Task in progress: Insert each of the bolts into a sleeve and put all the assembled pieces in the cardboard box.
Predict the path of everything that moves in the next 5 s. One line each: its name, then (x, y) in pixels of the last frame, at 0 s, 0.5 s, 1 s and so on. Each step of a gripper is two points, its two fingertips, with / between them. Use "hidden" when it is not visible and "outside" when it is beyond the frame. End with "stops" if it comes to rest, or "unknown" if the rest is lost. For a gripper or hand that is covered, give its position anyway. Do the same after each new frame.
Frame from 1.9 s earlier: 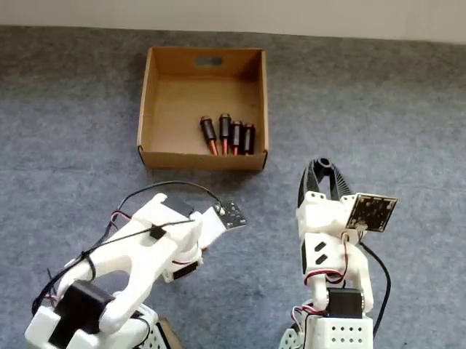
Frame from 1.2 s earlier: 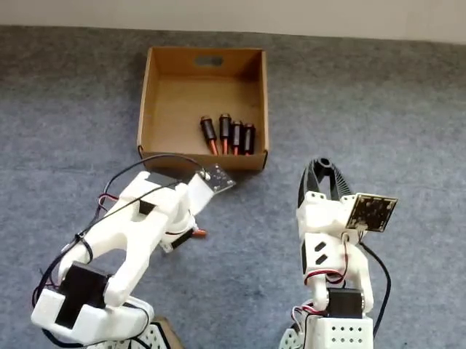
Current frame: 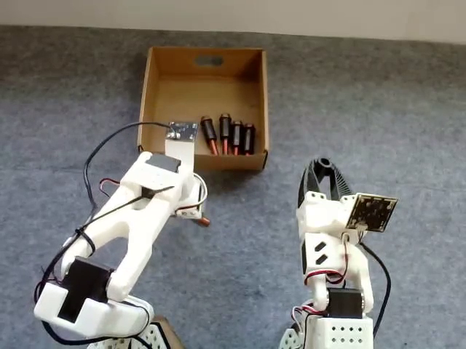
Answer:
copper bolt: (189, 212) (189, 212) (187, 212) (175, 220) (178, 223) (179, 225) (181, 226) (182, 225) hidden (212, 129) (242, 119)
black sleeve: (323, 166) (323, 166) (323, 166) (323, 166) (323, 166) (323, 166) (323, 166) (320, 166) (304, 166) (282, 160) (260, 166)
left gripper: (173, 203)/(182, 208) (171, 207)/(183, 204) (173, 206)/(184, 202) (169, 211)/(179, 210) (178, 211)/(188, 214) (178, 212)/(188, 215) (180, 211)/(190, 214) (180, 202)/(191, 205) (176, 163)/(187, 166) (205, 128)/(221, 131) (234, 114)/(255, 117)
right gripper: (314, 161)/(333, 165) (314, 161)/(333, 165) (314, 161)/(333, 165) (314, 161)/(333, 165) (314, 161)/(333, 165) (314, 161)/(333, 165) (314, 161)/(333, 165) (310, 162)/(329, 165) (294, 163)/(313, 164) (270, 154)/(293, 153) (249, 161)/(269, 155)

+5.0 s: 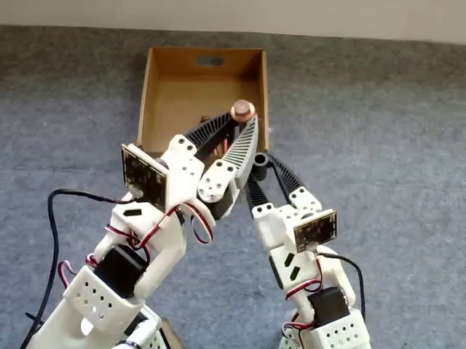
copper bolt: (242, 119) (251, 121) (252, 123) (253, 122) (254, 118) (254, 119) (255, 127) (261, 137) (258, 147) (254, 152) (253, 154)
left gripper: (234, 114)/(255, 117) (244, 116)/(263, 121) (245, 117)/(264, 122) (246, 116)/(266, 120) (246, 113)/(266, 116) (246, 113)/(267, 116) (247, 121)/(267, 124) (253, 131)/(272, 137) (250, 142)/(269, 147) (247, 147)/(265, 152) (245, 147)/(264, 153)

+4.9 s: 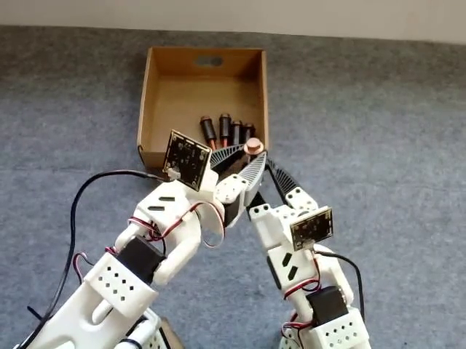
copper bolt: (253, 153) (252, 157) (254, 156) (256, 157) (257, 162) (257, 164) (258, 163) (260, 160) (286, 135) (238, 105) (215, 111)
black sleeve: hidden hidden hidden hidden hidden (257, 168) (258, 166) (260, 162) (284, 136) (238, 103) (214, 108)
left gripper: (245, 146)/(265, 153) (244, 148)/(263, 155) (244, 146)/(265, 154) (240, 145)/(265, 156) (241, 153)/(257, 159) (196, 153)/(206, 153) (123, 154)/(133, 151) (110, 177)/(119, 176) (111, 195)/(119, 194) (117, 199)/(126, 199) (119, 199)/(128, 199)
right gripper: (245, 164)/(265, 158) (243, 164)/(264, 158) (245, 163)/(265, 158) (247, 163)/(267, 157) (247, 163)/(268, 158) (248, 164)/(269, 158) (248, 162)/(270, 156) (249, 158)/(272, 151) (270, 131)/(301, 124) (226, 100)/(249, 96) (205, 107)/(224, 104)

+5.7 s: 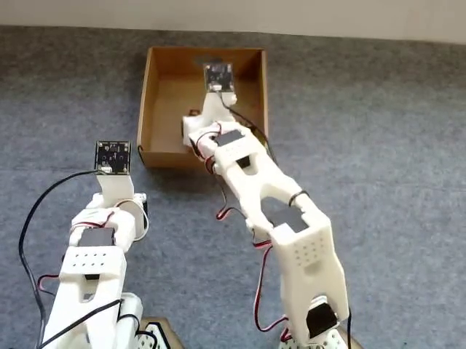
right gripper: (190, 129)/(205, 127) (193, 126)/(209, 124) (195, 125)/(211, 122) (189, 128)/(205, 125) (191, 128)/(207, 125) (194, 127)/(210, 124) (213, 114)/(231, 111) (245, 95)/(262, 94) (255, 87)/(270, 88) (259, 88)/(274, 88) (263, 90)/(278, 90)

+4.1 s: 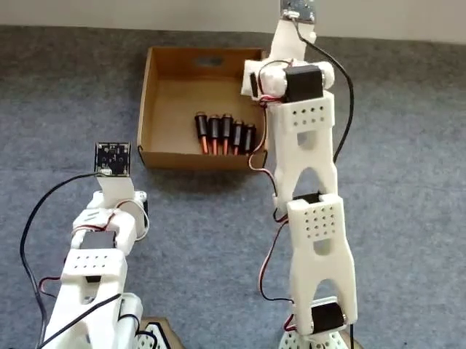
right gripper: (256, 87)/(271, 87) (260, 88)/(275, 89) (264, 90)/(279, 90) (271, 102)/(284, 101) (278, 123)/(289, 122) (278, 155)/(286, 154) (277, 180)/(284, 180) (279, 204)/(286, 203) (281, 227)/(287, 226) (282, 246)/(288, 245) (282, 246)/(288, 245)

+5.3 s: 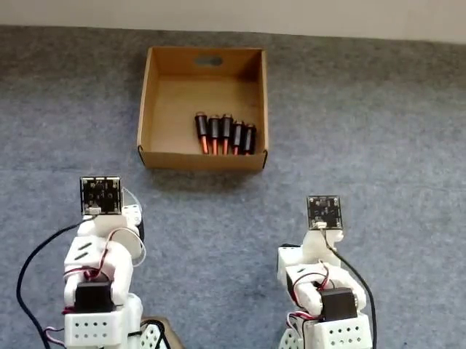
left gripper: (115, 189)/(124, 188) (122, 202)/(131, 202) (122, 244)/(131, 245) (125, 245)/(134, 246) (134, 241)/(143, 243) (125, 243)/(134, 244) stops

